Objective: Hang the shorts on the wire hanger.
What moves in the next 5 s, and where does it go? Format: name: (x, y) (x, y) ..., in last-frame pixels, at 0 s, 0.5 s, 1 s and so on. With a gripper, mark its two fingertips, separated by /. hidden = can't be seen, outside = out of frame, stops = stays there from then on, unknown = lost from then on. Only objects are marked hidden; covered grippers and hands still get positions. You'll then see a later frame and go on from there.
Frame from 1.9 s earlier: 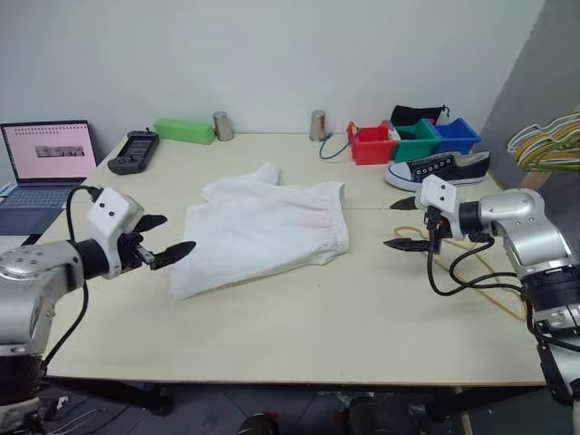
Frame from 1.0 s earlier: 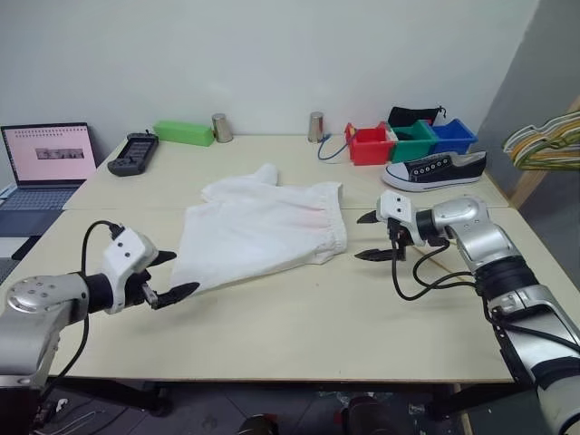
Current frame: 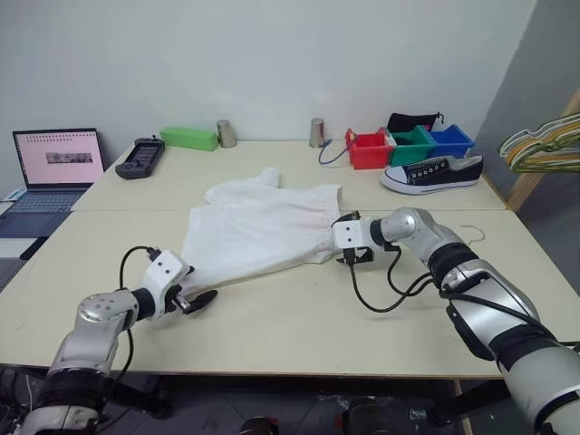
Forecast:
white shorts: (256, 230) (254, 233) (250, 232) (251, 232) (251, 231) (251, 230) (252, 235) (267, 284) (255, 227) (255, 197) (252, 240)
yellow wire hanger: (458, 264) (451, 263) (445, 261) (447, 261) (449, 262) (449, 262) (449, 262) (460, 265) (454, 261) (443, 256) (438, 258)
left gripper: (194, 268)/(218, 292) (208, 272)/(220, 286) (211, 279)/(214, 282) (211, 280)/(214, 282) (210, 281)/(213, 283) (210, 280)/(212, 282) (209, 293)/(212, 296) (201, 360)/(203, 364) (196, 186)/(198, 189) (188, 201)/(190, 204) (198, 298)/(200, 302)
right gripper: (331, 225)/(335, 260) (332, 236)/(332, 248) (330, 239)/(330, 245) (325, 234)/(326, 248) (321, 229)/(322, 250) (315, 237)/(316, 249) (329, 247)/(330, 252) (368, 301)/(368, 312) (325, 181)/(325, 186) (322, 205)/(322, 209) (326, 245)/(325, 249)

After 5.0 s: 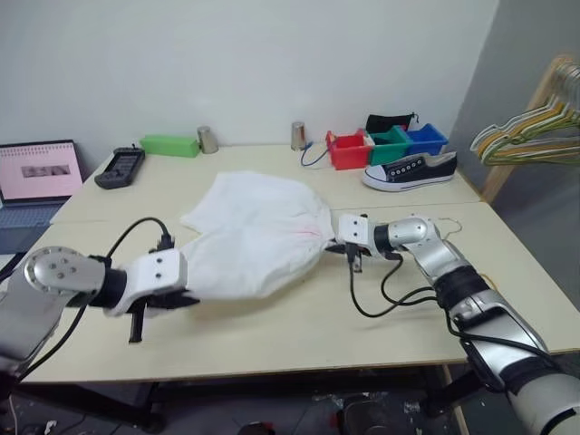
white shorts: (252, 240) (261, 232) (254, 112) (254, 179) (256, 248) (267, 277) (273, 287) (274, 291) (271, 292) (256, 299) (227, 314)
yellow wire hanger: (438, 258) (446, 259) (448, 256) (430, 247) (446, 253) (456, 256) (457, 256) (459, 255) (454, 253) (437, 249) (398, 233)
left gripper: (198, 298)/(200, 302) (210, 220)/(213, 223) (169, 51)/(173, 53) (188, 200)/(190, 202) (186, 320)/(188, 324) (182, 350)/(184, 354) (187, 347)/(190, 351) (200, 335)/(194, 355) (250, 277)/(242, 323) (325, 228)/(338, 268) (349, 233)/(368, 269)
right gripper: (326, 245)/(325, 249) (320, 203)/(320, 207) (323, 90)/(323, 94) (325, 188)/(325, 192) (329, 275)/(328, 280) (347, 322)/(345, 328) (360, 344)/(356, 359) (352, 340)/(359, 366) (360, 304)/(370, 344) (428, 235)/(410, 257) (470, 237)/(446, 251)

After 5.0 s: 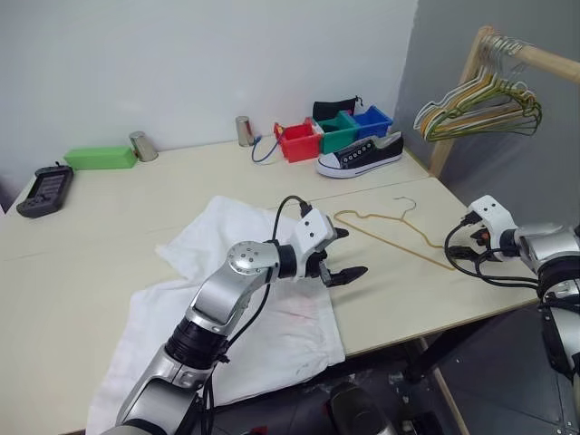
white shorts: (227, 314) (233, 314) (234, 314) (236, 315) (235, 315) (235, 314) (235, 314) (236, 314) (241, 314) (245, 310) (239, 314)
yellow wire hanger: (398, 233) (402, 235) (414, 220) (396, 175) (379, 159) (390, 151) (401, 135) (403, 136) (387, 145) (370, 188) (319, 208)
left gripper: (349, 233)/(368, 269) (344, 232)/(363, 267) (338, 224)/(357, 259) (270, 163)/(293, 194) (251, 143)/(272, 173) (256, 143)/(275, 174) (257, 151)/(275, 182) (256, 154)/(275, 184) (256, 157)/(275, 187) (232, 125)/(254, 159) (251, 160)/(265, 187)
right gripper: (470, 237)/(446, 251) (449, 247)/(438, 256) (447, 246)/(444, 250) (420, 217)/(420, 221) (398, 207)/(398, 211) (395, 206)/(395, 209) (399, 190)/(399, 194) (393, 189)/(393, 192) (375, 197)/(375, 200) (401, 228)/(401, 233) (372, 196)/(372, 198)

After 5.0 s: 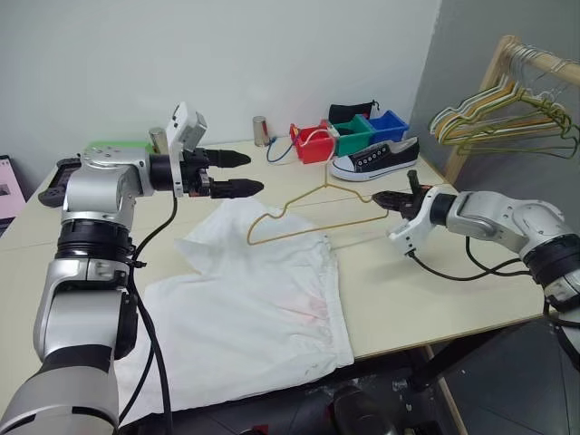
yellow wire hanger: (319, 208) (313, 207) (308, 206) (304, 206) (304, 205) (308, 201) (322, 197) (330, 199) (331, 198) (335, 194) (365, 241)
left gripper: (251, 160)/(265, 187) (259, 193)/(268, 213) (267, 226)/(271, 239) (270, 242)/(271, 246) (267, 238)/(268, 242) (266, 222)/(267, 226) (275, 205)/(276, 209) (279, 201)/(280, 205) (281, 196)/(282, 200) (280, 167)/(285, 198) (275, 199)/(286, 236)
right gripper: (372, 196)/(372, 198) (364, 191)/(364, 194) (357, 187)/(357, 190) (353, 183)/(354, 188) (353, 177)/(355, 189) (371, 181)/(362, 213) (375, 183)/(366, 213) (375, 187)/(371, 206) (374, 195)/(374, 201) (384, 202)/(384, 206) (414, 275)/(413, 279)

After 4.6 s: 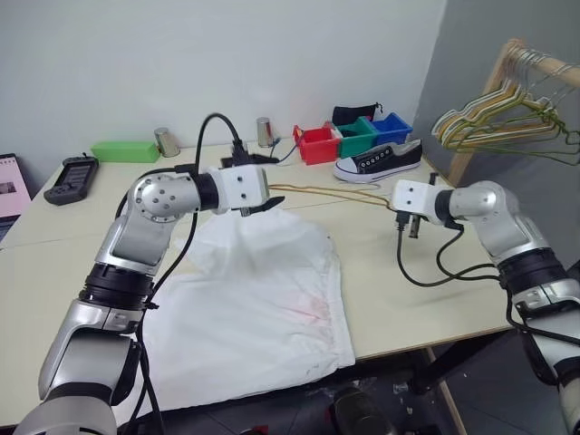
white shorts: (242, 313) (247, 310) (252, 308) (254, 307) (253, 308) (252, 310) (261, 308) (264, 300) (264, 281) (264, 262) (256, 263)
yellow wire hanger: (336, 193) (372, 253) (408, 314) (416, 340) (408, 337) (401, 334) (384, 313) (365, 284) (347, 235) (329, 186) (309, 176)
left gripper: (280, 160)/(285, 198) (274, 209)/(286, 246) (269, 257)/(287, 294) (264, 277)/(285, 315) (254, 278)/(275, 315) (245, 278)/(266, 315) (245, 274)/(265, 312) (246, 247)/(265, 286) (249, 188)/(264, 231) (251, 130)/(263, 177) (251, 143)/(257, 191)
right gripper: (387, 204)/(387, 208) (420, 293)/(420, 297) (453, 381)/(453, 386) (456, 419)/(456, 424) (442, 413)/(441, 419) (427, 408)/(427, 413) (396, 373)/(396, 377) (375, 333)/(374, 337) (369, 273)/(368, 277) (362, 213)/(361, 217) (355, 193)/(355, 197)

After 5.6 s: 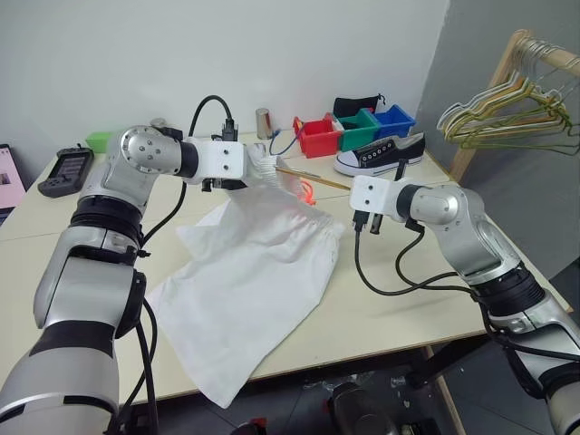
white shorts: (248, 266) (247, 267) (246, 277) (244, 283) (243, 284) (245, 283) (249, 283) (262, 286) (278, 280) (310, 263) (324, 256)
yellow wire hanger: (301, 175) (299, 177) (302, 193) (287, 195) (266, 183) (266, 182) (264, 190) (262, 221) (267, 231) (293, 218) (303, 213)
left gripper: (252, 158)/(248, 186) (255, 167)/(255, 171) (258, 184)/(258, 188) (242, 208)/(243, 211) (218, 225)/(220, 227) (218, 225)/(221, 228) (216, 230)/(218, 232) (210, 248)/(212, 251) (206, 254)/(208, 257) (234, 240)/(236, 242) (246, 234)/(248, 237)
right gripper: (351, 188)/(351, 192) (349, 190)/(349, 194) (357, 185)/(353, 208) (358, 206)/(347, 232) (345, 240)/(328, 252) (329, 240)/(320, 247) (329, 235)/(329, 237) (340, 221)/(340, 224) (341, 208)/(341, 214) (323, 195)/(322, 207) (314, 193)/(309, 209)

